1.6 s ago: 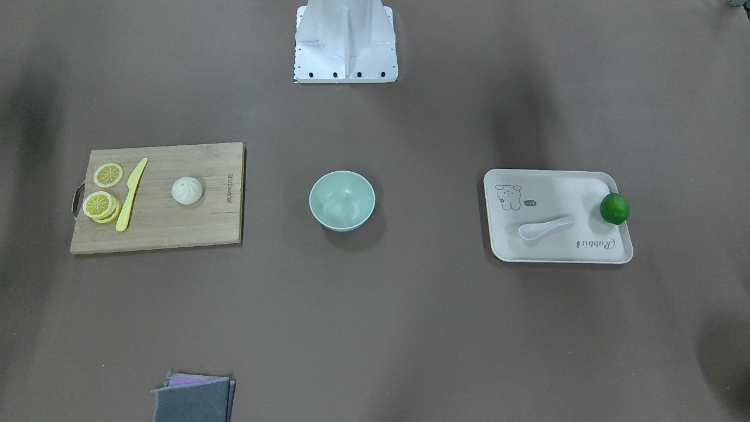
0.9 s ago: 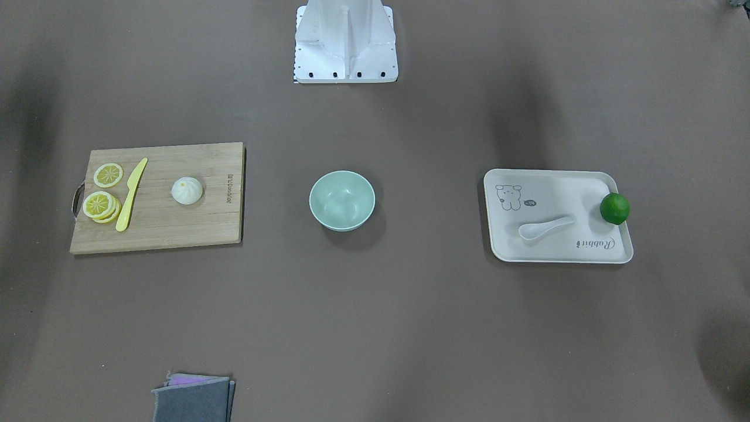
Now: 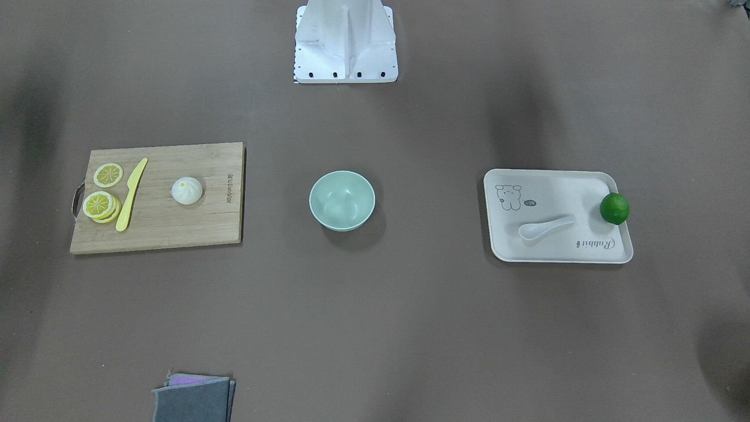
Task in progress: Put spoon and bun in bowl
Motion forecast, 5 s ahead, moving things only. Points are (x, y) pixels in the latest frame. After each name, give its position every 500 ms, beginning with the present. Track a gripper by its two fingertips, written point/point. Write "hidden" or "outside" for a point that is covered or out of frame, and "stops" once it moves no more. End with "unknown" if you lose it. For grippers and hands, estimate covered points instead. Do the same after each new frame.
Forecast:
robot's left gripper: outside outside (746, 170)/(698, 146) (619, 194)/(585, 160) (587, 220)/(556, 188) (574, 237)/(546, 206) (572, 242)/(547, 213) (570, 239)/(548, 215) (564, 233)/(546, 212) (560, 222)/(551, 211) (553, 207)/(548, 201)
robot's right gripper: outside outside outside outside outside (52, 183)/(1, 200) (91, 183)/(43, 199) (96, 183)/(48, 200) (97, 183)/(49, 199) (99, 182)/(51, 199) (111, 181)/(63, 197)

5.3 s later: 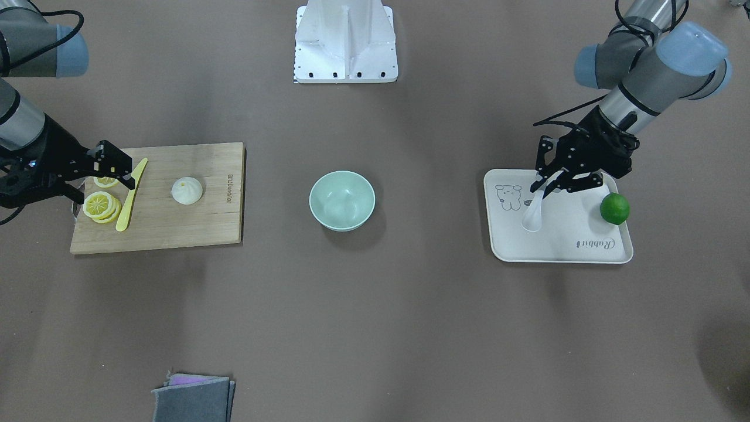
white ceramic spoon: (534, 210) (476, 205) (418, 201) (405, 196) (387, 192) (368, 188) (354, 186) (345, 185) (342, 190) (340, 195) (340, 196)
white steamed bun: (186, 190) (186, 190) (186, 190) (186, 190) (185, 192) (184, 195) (194, 196) (213, 195) (232, 190) (252, 185) (290, 186)
robot's left gripper: (539, 196)/(532, 191) (481, 192)/(474, 189) (417, 180)/(410, 178) (400, 174)/(393, 172) (395, 172)/(387, 170) (374, 171)/(366, 169) (357, 168)/(349, 167) (349, 168)/(342, 166) (345, 173)/(337, 171) (359, 173)/(332, 167) (437, 171)/(395, 156)
robot's right gripper: (132, 184)/(84, 198) (187, 178)/(142, 186) (218, 174)/(176, 180) (209, 183)/(168, 187) (198, 190)/(175, 192) (185, 195)/(171, 195) (201, 194)/(193, 195) (218, 192)/(211, 193) (229, 189)/(221, 190) (261, 180)/(253, 180) (304, 176)/(297, 176)

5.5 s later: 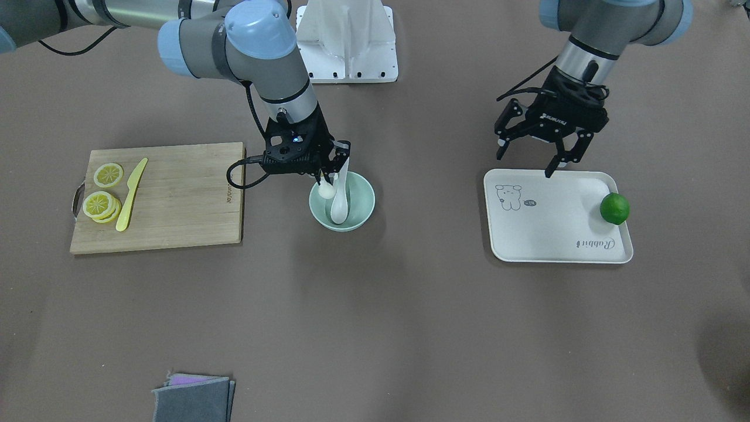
white steamed bun: (327, 186) (334, 197) (341, 208) (350, 209) stops
robot's left gripper: (545, 176)/(500, 159) (562, 186)/(518, 169) (568, 191)/(525, 173) (572, 192)/(529, 175) (615, 202)/(571, 191) (747, 172)/(696, 160) outside outside stops
robot's right gripper: (330, 184)/(322, 184) (357, 176)/(325, 177) (365, 174)/(320, 177) (327, 192)/(281, 195) (202, 217)/(151, 222) (19, 230)/outside outside outside outside stops

